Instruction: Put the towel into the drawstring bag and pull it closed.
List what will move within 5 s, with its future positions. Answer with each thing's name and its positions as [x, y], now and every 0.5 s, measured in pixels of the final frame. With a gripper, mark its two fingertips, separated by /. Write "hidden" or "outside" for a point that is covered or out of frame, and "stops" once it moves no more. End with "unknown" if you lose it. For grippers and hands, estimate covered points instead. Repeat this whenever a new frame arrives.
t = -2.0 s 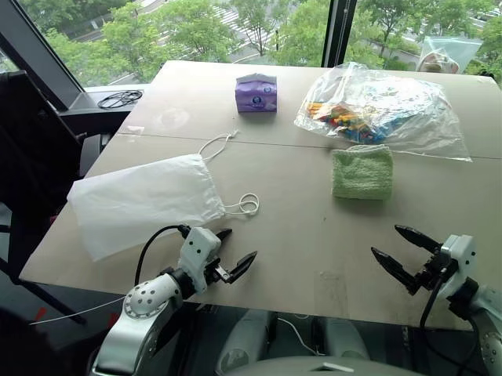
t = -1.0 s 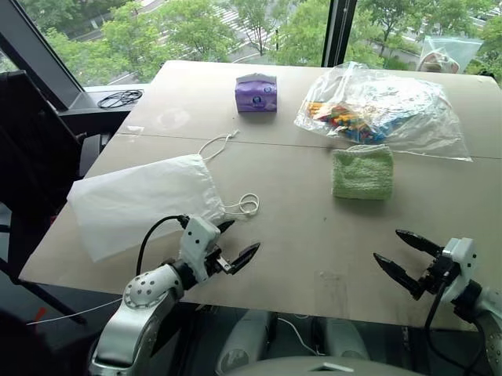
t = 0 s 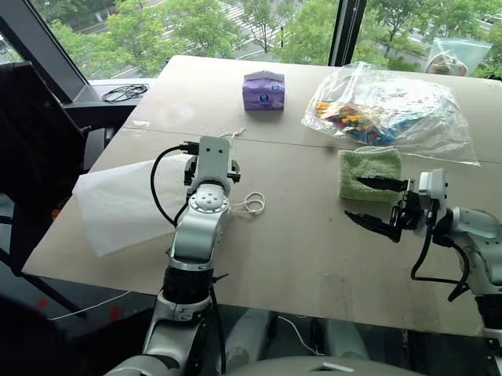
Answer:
white drawstring bag: [151, 201] [147, 198] [140, 194] [155, 162] [179, 146] [194, 139] [197, 143] [199, 146] [217, 135] [251, 110] [263, 121]
green towel: [369, 174] [369, 174] [369, 174] [369, 174] [368, 173] [367, 172] [365, 173] [361, 172] [313, 172] [313, 126] [297, 100]
left gripper: [196, 158]/[234, 161] [193, 179]/[224, 185] [201, 180]/[206, 182] [192, 157]/[196, 159] [195, 139]/[199, 141] [198, 130]/[202, 132] [202, 134]/[206, 137] [205, 136]/[209, 139] [222, 118]/[225, 121] [231, 82]/[234, 85] [246, 94]/[249, 97]
right gripper: [344, 211]/[356, 178] [340, 211]/[351, 176] [340, 213]/[351, 179] [339, 206]/[353, 175] [351, 188]/[369, 168] [364, 174]/[374, 167] [361, 175]/[368, 170] [358, 176]/[362, 172] [320, 177]/[322, 172] [325, 139]/[329, 132] [312, 117]/[318, 107]

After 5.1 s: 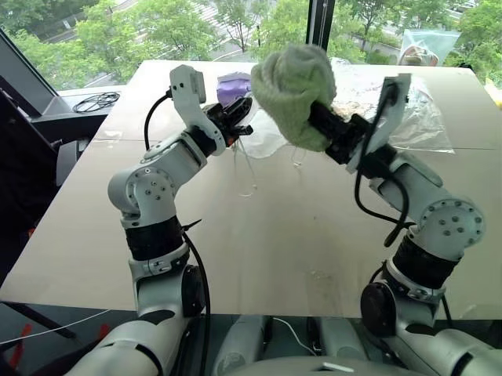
white drawstring bag: [265, 124] [260, 118] [256, 114] [270, 108] [292, 107] [288, 151] [288, 154] [285, 154] [279, 153] [272, 152] [262, 153]
green towel: [294, 95] [275, 133] [273, 151] [286, 144] [303, 125] [290, 155] [294, 157] [292, 158] [285, 157] [276, 157] [263, 163]
left gripper: [249, 96]/[252, 99] [258, 104]/[260, 107] [271, 118]/[273, 121] [289, 130]/[291, 133] [307, 130]/[308, 133] [299, 118]/[301, 121] [288, 115]/[289, 118] [286, 116]/[287, 118] [281, 115]/[281, 118] [266, 116]/[270, 120] [224, 137]/[240, 143]
right gripper: [309, 112]/[315, 103] [284, 143]/[290, 135] [279, 159]/[286, 149] [294, 152]/[301, 144] [314, 133]/[320, 126] [299, 149]/[309, 140] [323, 167]/[344, 155] [319, 178]/[334, 162] [331, 163]/[337, 158] [342, 156]/[345, 153] [346, 138]/[349, 136]

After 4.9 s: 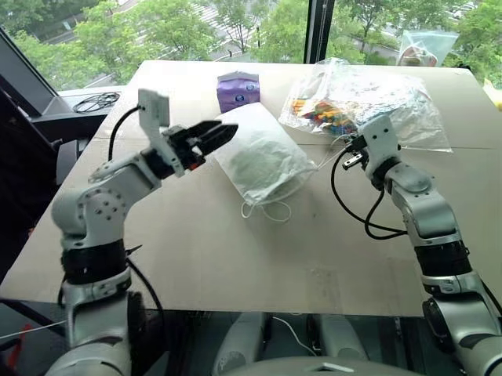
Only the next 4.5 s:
white drawstring bag: [262, 154] [263, 149] [261, 147] [261, 147] [262, 147] [263, 144] [265, 131] [286, 112] [285, 134] [283, 143]
green towel: [262, 164] [267, 161] [266, 162] [267, 161] [268, 160] [269, 156] [271, 143] [284, 118] [285, 138] [285, 151]
left gripper: [222, 121]/[238, 125] [232, 201]/[246, 216] [265, 199]/[278, 219] [270, 202]/[282, 221] [276, 204]/[287, 224] [275, 202]/[282, 212] [240, 167]/[243, 170] [125, 134]/[129, 134] [107, 147]/[111, 146] [174, 151]/[200, 154]
right gripper: [346, 142]/[349, 139] [347, 122]/[350, 120] [349, 119]/[352, 117] [349, 119]/[352, 117] [348, 119]/[352, 117] [353, 113]/[356, 110] [376, 80]/[380, 78] [428, 76]/[431, 75] [449, 134]/[453, 135] [346, 173]/[362, 162]

